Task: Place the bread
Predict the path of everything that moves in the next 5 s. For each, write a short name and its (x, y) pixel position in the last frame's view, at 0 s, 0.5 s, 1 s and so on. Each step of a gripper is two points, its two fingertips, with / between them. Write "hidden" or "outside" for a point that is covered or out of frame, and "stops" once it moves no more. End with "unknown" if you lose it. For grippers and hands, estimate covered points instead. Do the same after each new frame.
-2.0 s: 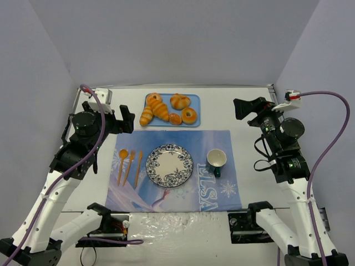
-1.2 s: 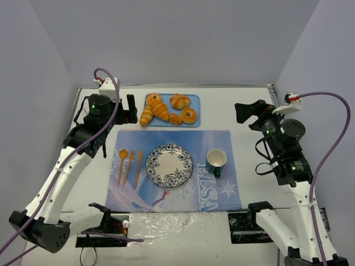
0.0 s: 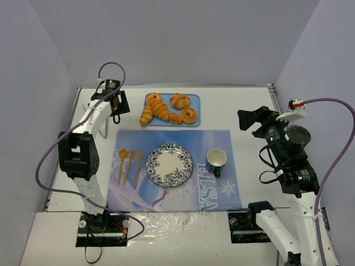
metal tongs: (100, 116) (100, 116) (100, 116) (100, 116) (100, 116) (100, 116) (99, 116) (100, 116) (99, 105) hidden (131, 100)
left gripper: (110, 95)/(123, 92) (91, 105)/(104, 100) (92, 110)/(106, 105) (93, 109)/(107, 105) (92, 107)/(107, 103) (92, 106)/(106, 101) (93, 106)/(103, 102) (93, 106)/(103, 103) (97, 94)/(107, 91) (107, 90)/(116, 88) (126, 87)/(135, 85)
right gripper: (239, 111)/(264, 107) (237, 114)/(261, 109) (236, 115)/(259, 109) (235, 116)/(258, 109) (234, 116)/(258, 110) (234, 117)/(257, 110) (235, 118)/(257, 111) (235, 119)/(258, 113) stops

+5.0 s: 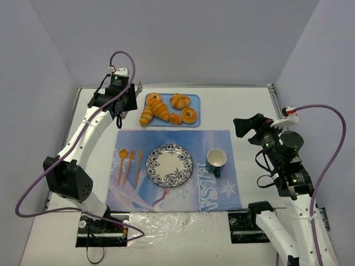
metal tongs: (130, 99) (150, 106) (155, 110) hidden hidden hidden hidden hidden hidden (156, 139) (156, 163)
large striped croissant: (159, 110) (159, 110) (159, 110) (159, 110) (159, 110) hidden (160, 110) (163, 108) (168, 108) (171, 128) (175, 150)
left gripper: (124, 86)/(133, 85) (145, 94)/(153, 94) (152, 98)/(160, 98) (155, 101)/(163, 102) (157, 106)/(166, 107) (159, 110)/(168, 111) (159, 110)/(165, 111) (160, 108)/(167, 110) (163, 110)/(169, 112) (155, 133)/(161, 137) (155, 156)/(160, 160)

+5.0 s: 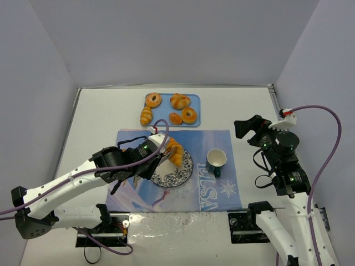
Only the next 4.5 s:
metal tongs: (156, 165) (159, 170) (161, 172) (159, 166) (148, 147) (109, 106) (97, 118) (101, 121) stops
large striped croissant: (175, 151) (178, 160) (180, 163) stops
left gripper: (155, 157)/(160, 162) (160, 162)/(165, 167) (162, 163)/(168, 168) (158, 155)/(165, 160) (146, 135)/(154, 139) (105, 94)/(114, 93) (92, 110)/(103, 106) (94, 109)/(108, 105) (98, 103)/(113, 100) (110, 84)/(124, 81)

